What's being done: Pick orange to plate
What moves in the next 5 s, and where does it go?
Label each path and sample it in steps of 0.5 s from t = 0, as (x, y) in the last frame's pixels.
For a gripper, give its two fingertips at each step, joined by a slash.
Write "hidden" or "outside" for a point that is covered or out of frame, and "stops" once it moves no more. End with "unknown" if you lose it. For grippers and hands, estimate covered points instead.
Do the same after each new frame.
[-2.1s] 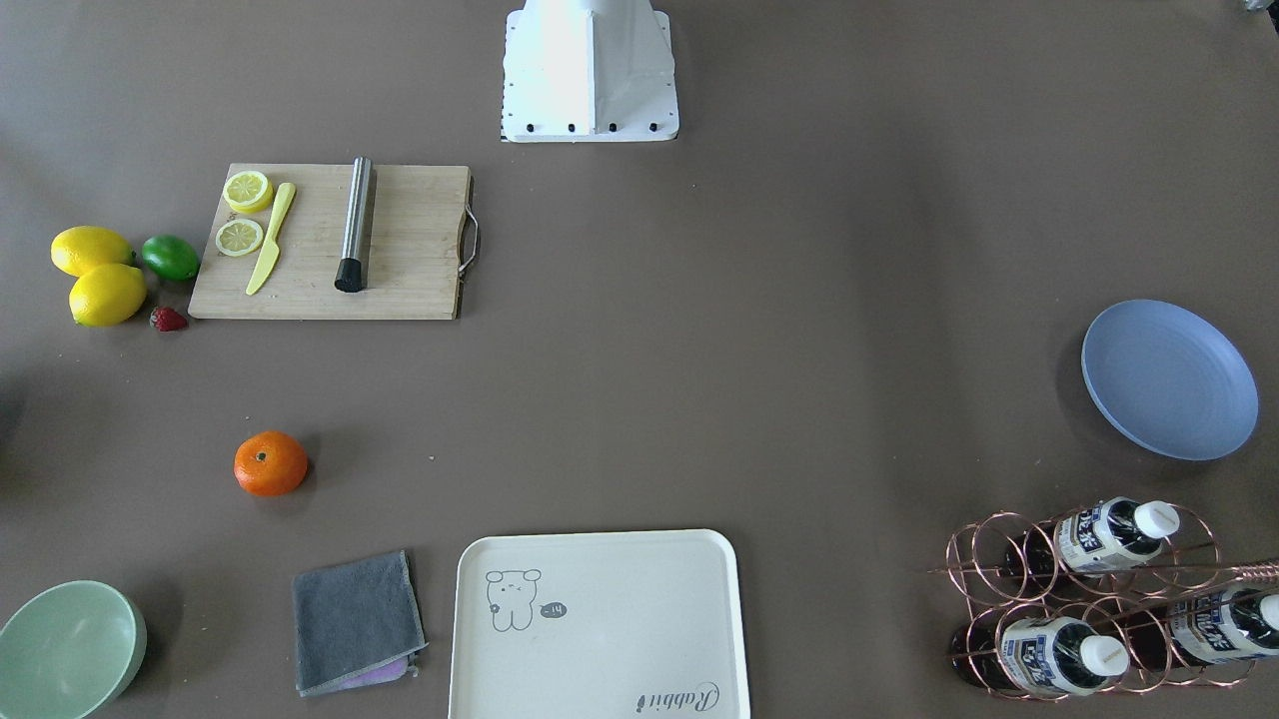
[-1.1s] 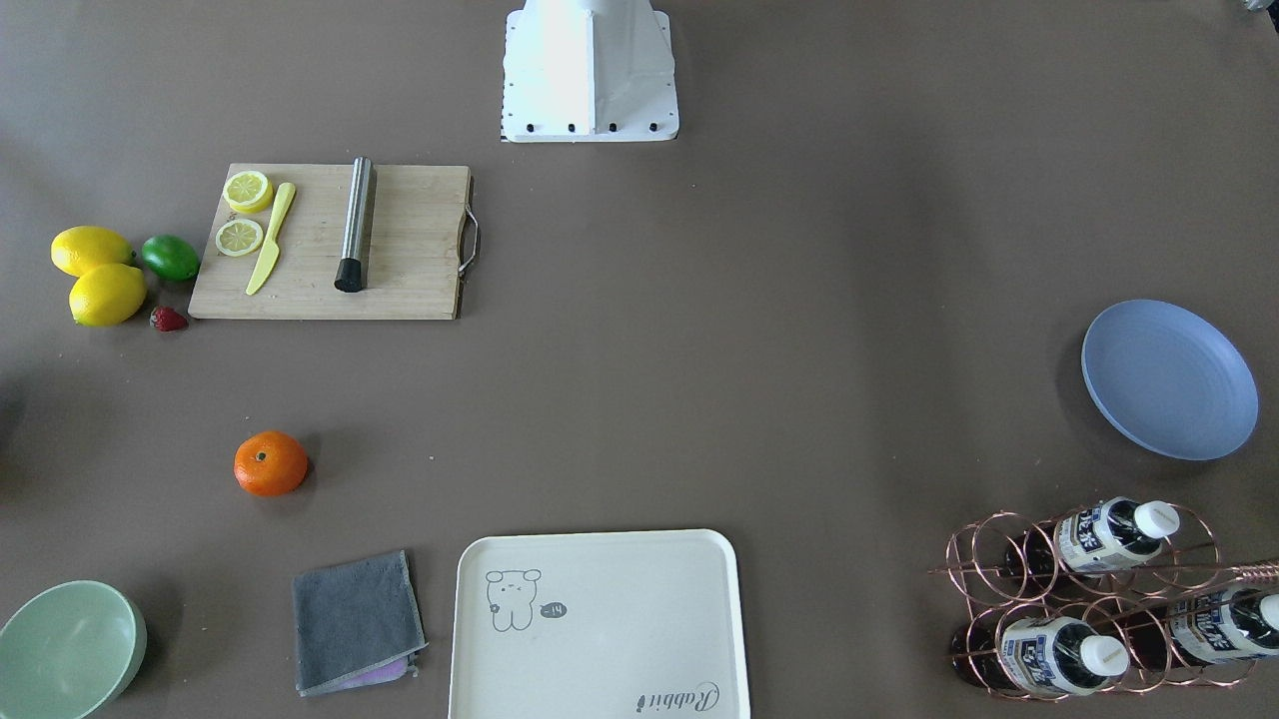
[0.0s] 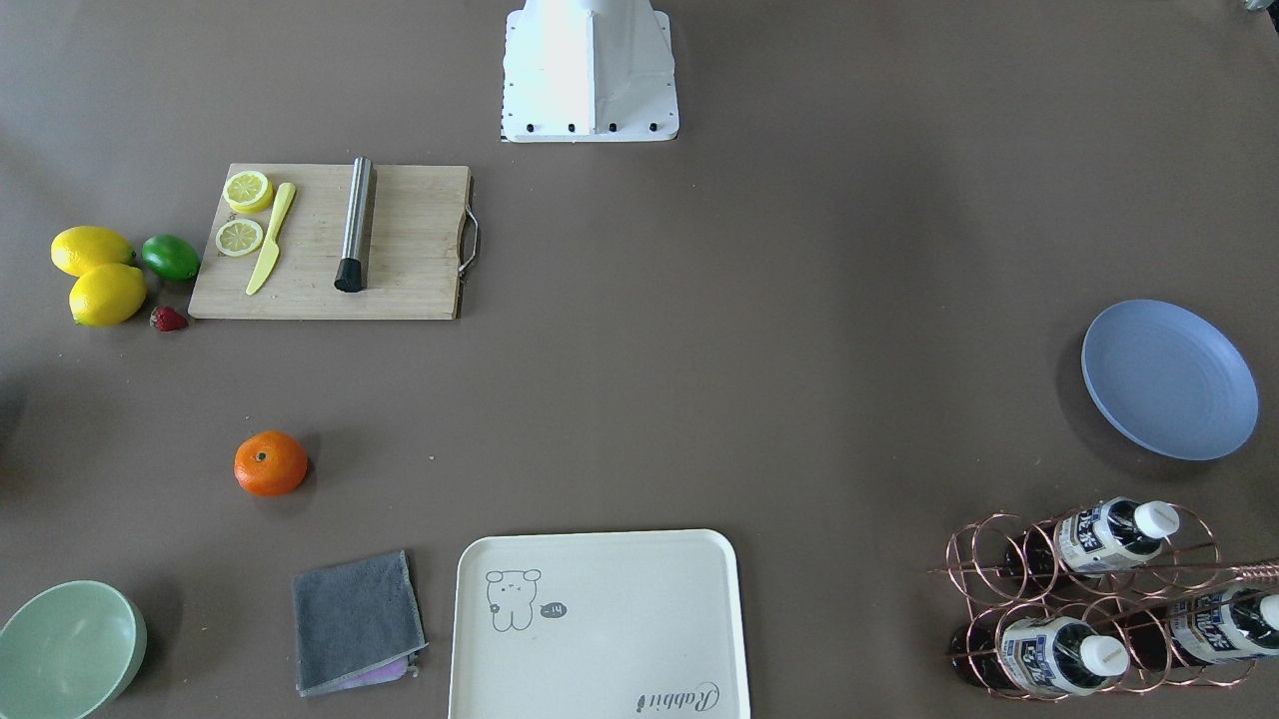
blue plate: (1169, 379) (1169, 379) (1169, 379) (1169, 379) (1169, 379) (1169, 379) (1166, 378) (1151, 373) (1089, 368) (930, 362) (771, 356)
robot's left gripper: outside outside outside outside/(1273, 343) outside/(1231, 341) (1277, 373)/(1221, 358) (1264, 379)/(1220, 369) (1249, 382)/(1221, 375) (1218, 379)/(1215, 378) (1150, 354)/(1148, 353) (878, 346)/(876, 346)

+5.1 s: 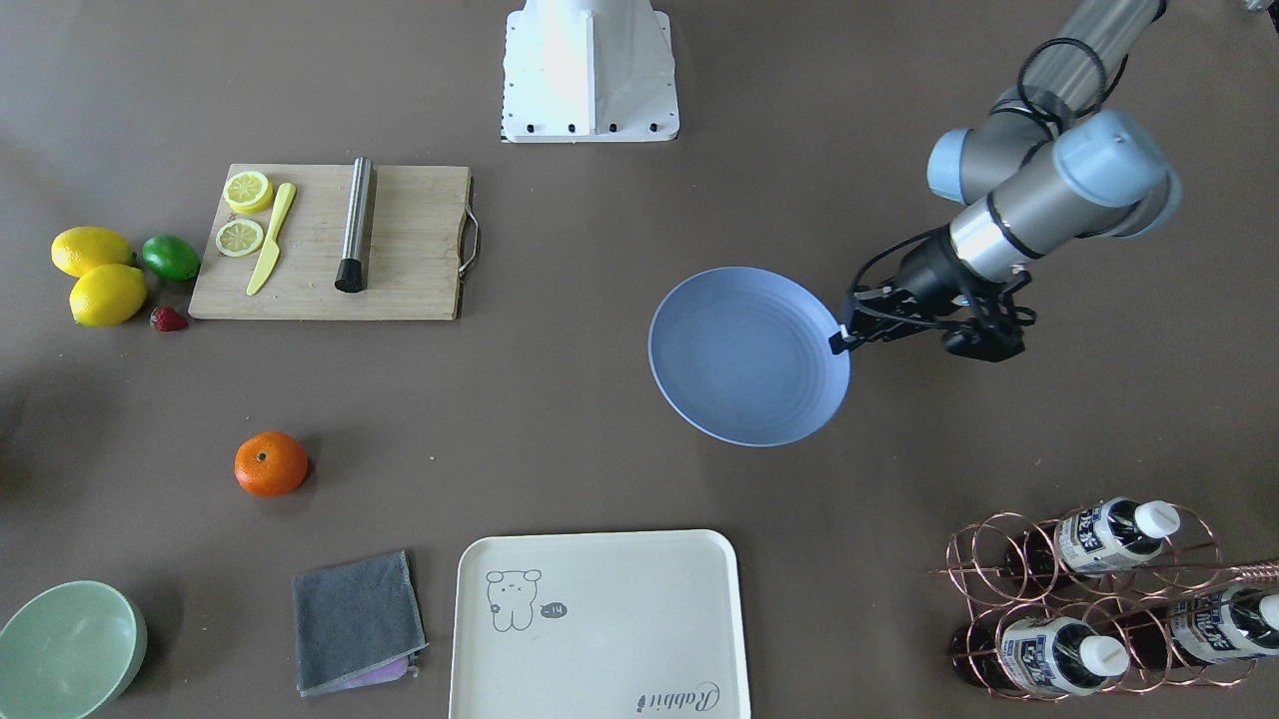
blue plate: (749, 355) (666, 369) (589, 382) stops
orange: (270, 463) (270, 463) (270, 463) (270, 463) (270, 463) (270, 463) (270, 463) (270, 463) (299, 452) (332, 440) (500, 385)
robot's left gripper: (839, 348)/(837, 347) (694, 360)/(692, 360) (700, 362)/(669, 355) (853, 377)/(795, 361) (1130, 383)/(1067, 360) outside/(1218, 336) outside/(1230, 329) stops
robot's right gripper: outside outside outside (57, 373)/outside (203, 400)/(117, 399) (285, 442)/(202, 443) (305, 456)/(226, 460) (310, 456)/(233, 461) (306, 465)/(244, 465) (362, 442)/(301, 438) (536, 390)/(478, 377)

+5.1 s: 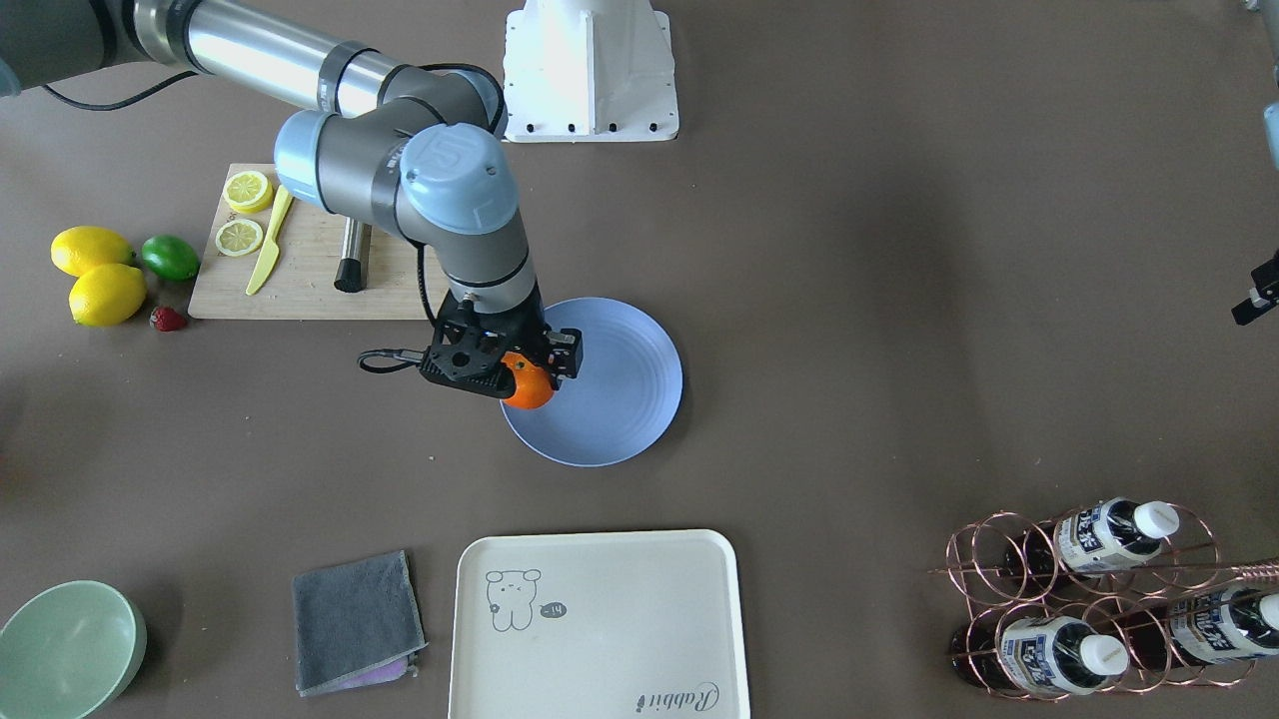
orange: (524, 377) (573, 369) (592, 369) stops
robot's left gripper: outside/(1238, 322) outside/(1243, 315) outside/(1245, 315) outside/(1254, 315) outside outside outside outside stops
robot's right gripper: (557, 385)/(500, 371) (624, 371)/(570, 358) (621, 374)/(567, 361) (625, 382)/(555, 367) (538, 421)/(463, 407) (349, 440)/(264, 435) (79, 436)/outside outside outside outside outside

